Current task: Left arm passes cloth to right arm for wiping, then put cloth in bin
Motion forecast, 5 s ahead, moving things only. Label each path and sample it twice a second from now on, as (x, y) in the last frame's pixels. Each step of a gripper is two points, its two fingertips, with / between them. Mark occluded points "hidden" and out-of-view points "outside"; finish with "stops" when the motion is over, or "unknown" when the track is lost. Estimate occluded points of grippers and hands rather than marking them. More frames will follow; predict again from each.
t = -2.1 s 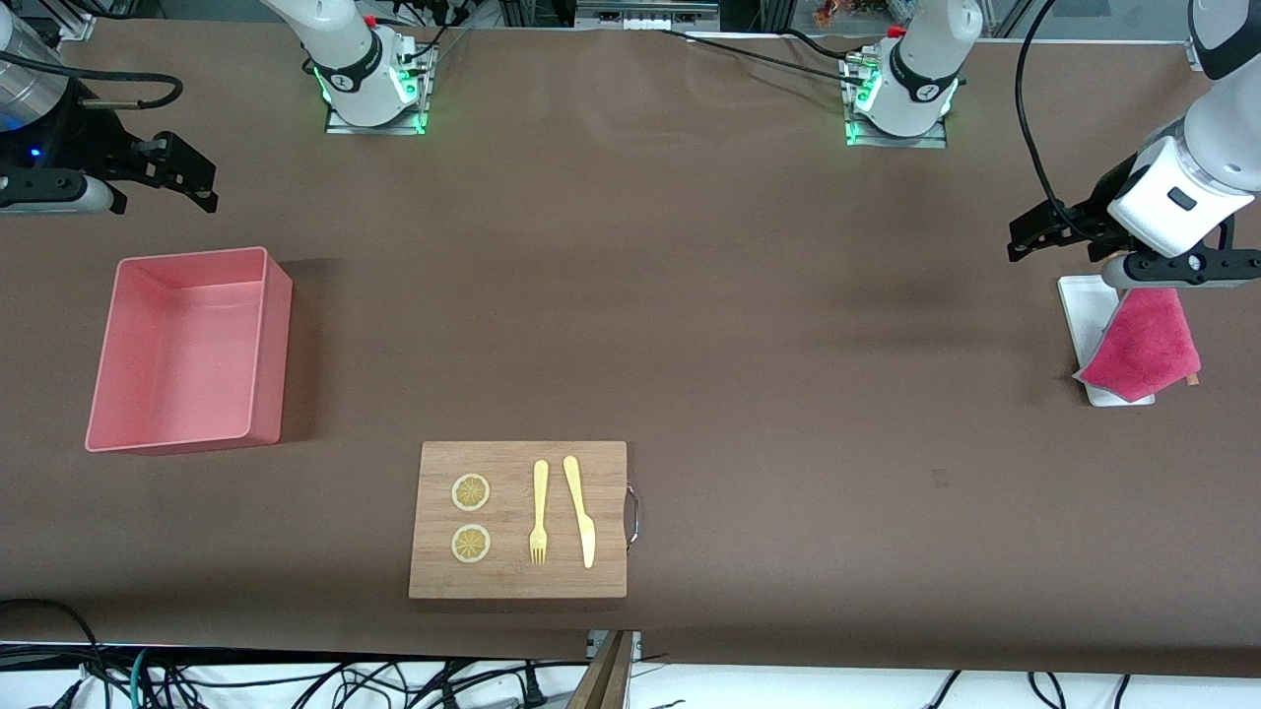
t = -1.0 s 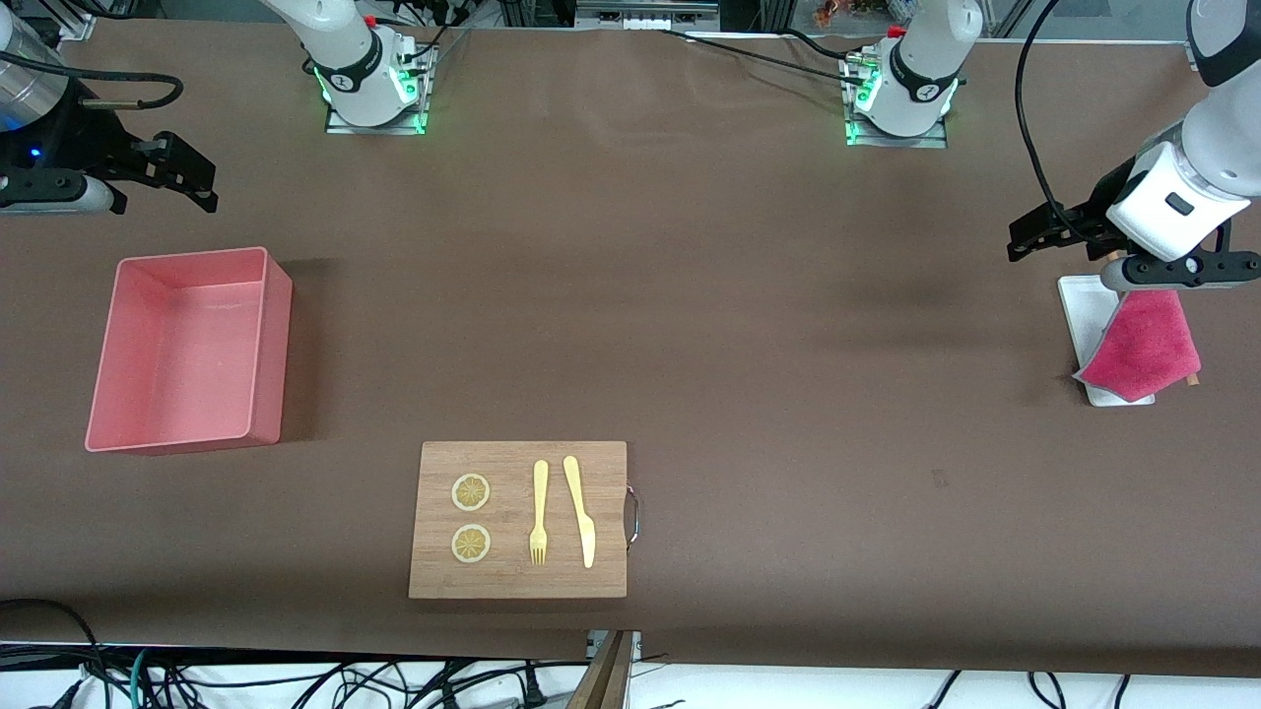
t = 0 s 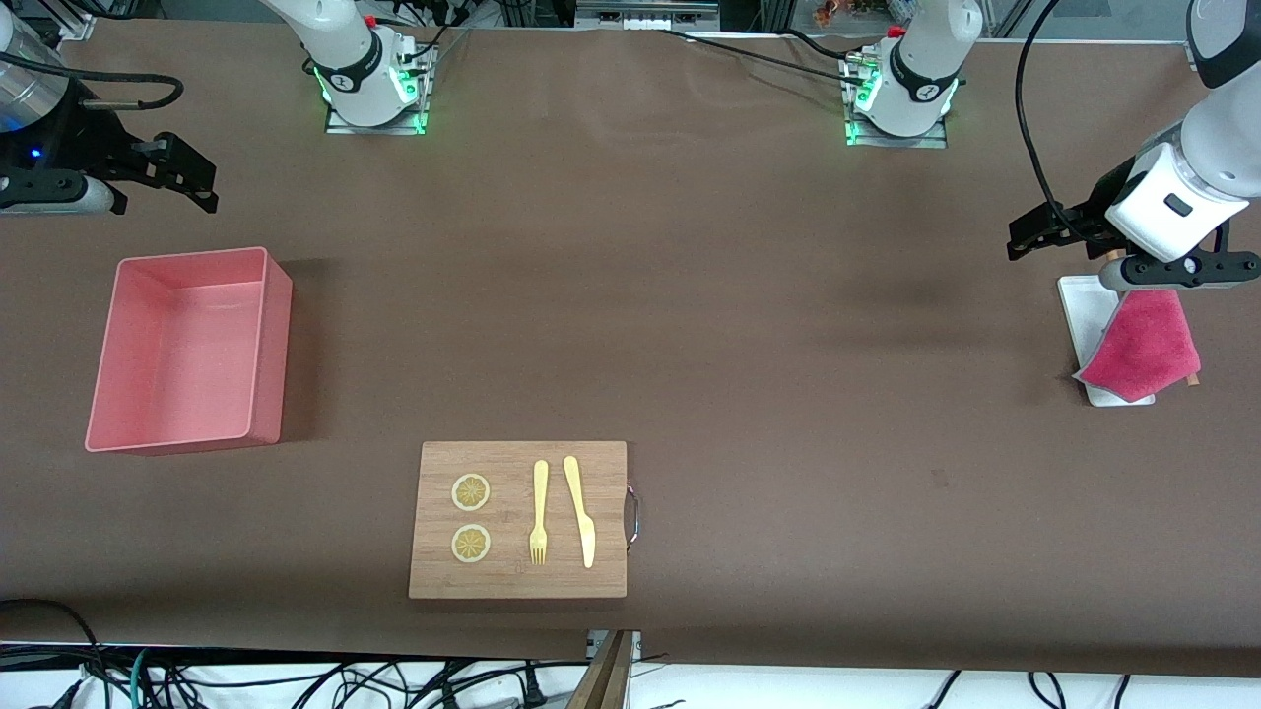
pink cloth: (1141, 347) (1141, 347) (1141, 347) (1141, 347) (1141, 347) (1141, 347) (1141, 347) (1141, 347) hidden (1021, 394) (864, 358)
robot's left gripper: (1012, 252)/(1085, 250) (1006, 244)/(1079, 243) (1018, 228)/(1090, 247) (1049, 272)/(1102, 310) (1075, 338)/(1115, 387) (1093, 361)/(1122, 410) (1107, 365)/(1122, 390) (1117, 381)/(1118, 383) (1128, 382)/(1129, 383) (1077, 351)/(1078, 352) (882, 318)/(883, 319)
robot's right gripper: (127, 207)/(210, 206) (127, 207)/(210, 206) (127, 207)/(210, 206) (126, 208)/(210, 206) (126, 208)/(210, 206) (126, 208)/(209, 206) (126, 208)/(209, 206) (128, 209)/(211, 208) (143, 228)/(223, 227) (162, 233)/(239, 222) (167, 218)/(218, 160)

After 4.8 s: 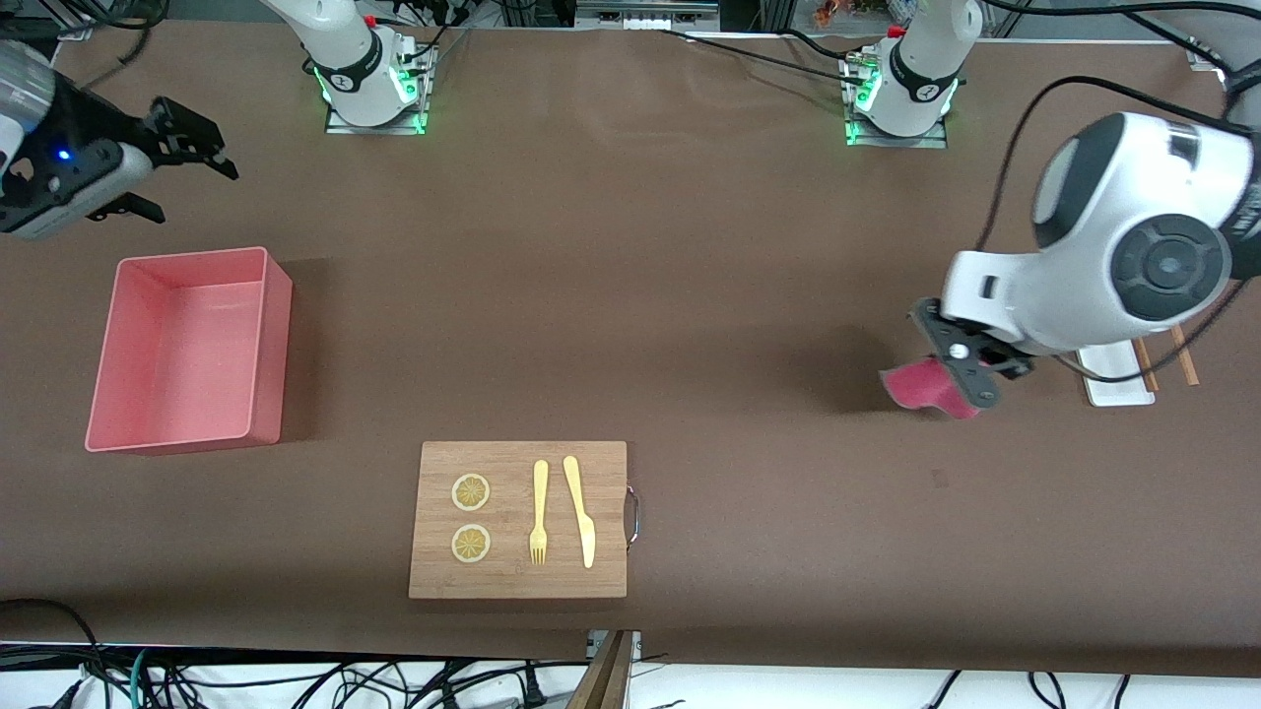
pink cloth: (930, 386) (768, 317) (676, 307) (586, 298) (558, 295) (550, 294) (552, 295) (554, 303) (545, 310) (515, 314) (451, 306)
robot's left gripper: (961, 334)/(962, 335) (804, 293)/(805, 294) (684, 295)/(685, 296) (553, 263)/(554, 264) (493, 249)/(494, 250) (490, 254)/(491, 255) (491, 255)/(492, 256) (491, 256)/(493, 257) (491, 256)/(492, 257) (479, 251)/(513, 268) (539, 255)/(599, 284)
robot's right gripper: (165, 215)/(232, 175) (221, 236)/(246, 164) (339, 284)/(329, 213) (433, 314)/(422, 245) (513, 336)/(509, 265) (535, 339)/(530, 271) (565, 325)/(562, 269) (569, 305)/(569, 298) (559, 311)/(559, 310) (529, 327)/(529, 326) (449, 317)/(449, 316)

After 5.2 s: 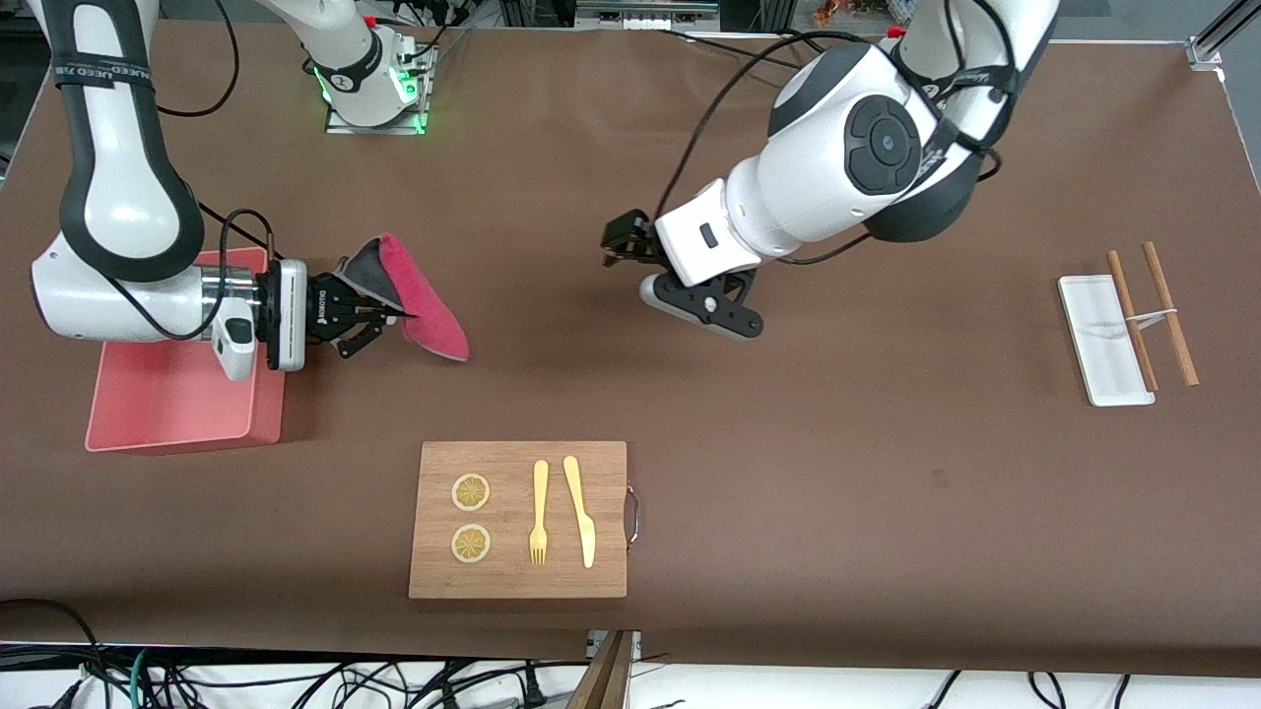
pink cloth: (410, 297) (403, 326) (397, 355) (396, 358) (415, 359) (497, 364) (523, 361) (478, 364) (399, 359) (322, 346) (235, 320)
robot's left gripper: (614, 259)/(676, 287) (796, 313)/(868, 326) (969, 309)/(1052, 312) (1006, 274)/(1081, 273) (1005, 268)/(1081, 268) (1005, 262)/(1081, 262) stops
robot's right gripper: (415, 309)/(415, 308) (360, 314)/(360, 313) (374, 331)/(375, 330) (386, 340)/(386, 340) (403, 348)/(404, 348) (488, 348)/(489, 348) (539, 340)/(540, 340) (449, 349)/(450, 349) (354, 352)/(355, 352) (293, 329)/(294, 329) (199, 289)/(200, 289)

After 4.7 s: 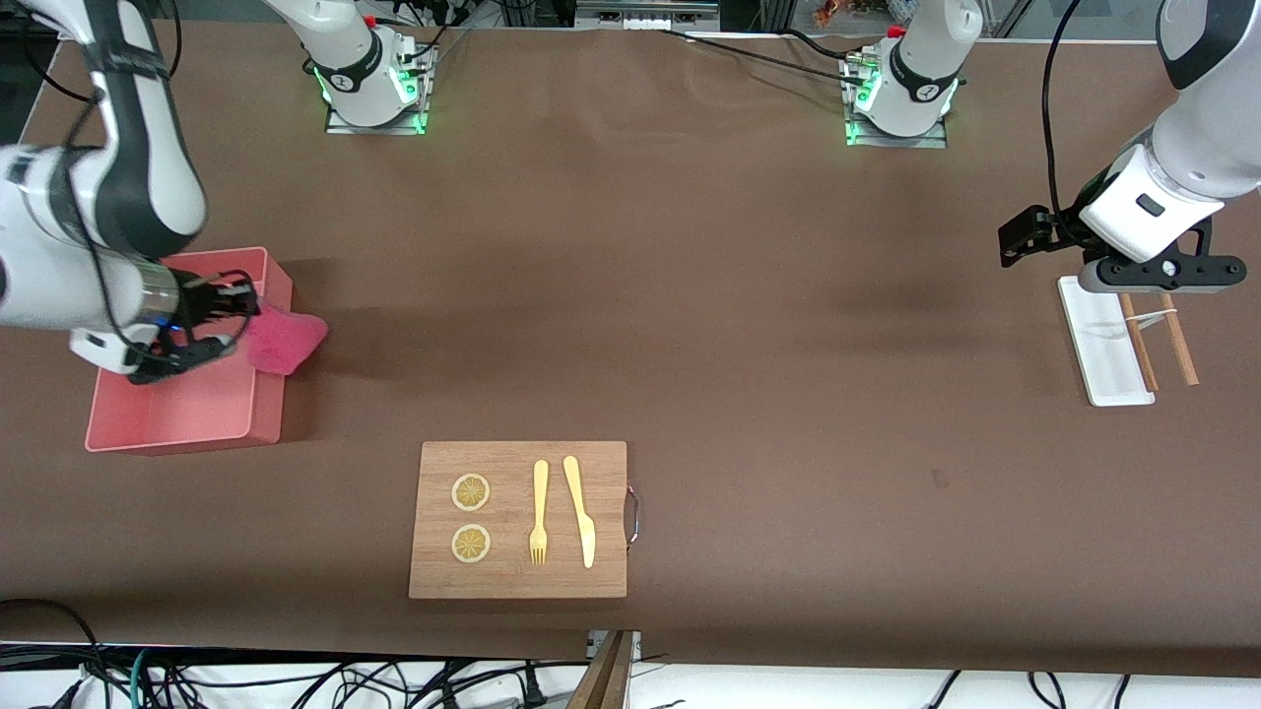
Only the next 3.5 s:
pink cloth: (282, 339) (198, 304) (190, 313) (213, 345) (223, 358) stops
robot's right gripper: (256, 311)/(257, 311) (156, 276)/(157, 276) (150, 282)/(151, 282) (177, 312)/(186, 309) (138, 323)/(189, 304) (141, 265)/(209, 255) (154, 206)/(231, 199) (155, 206)/(233, 200)

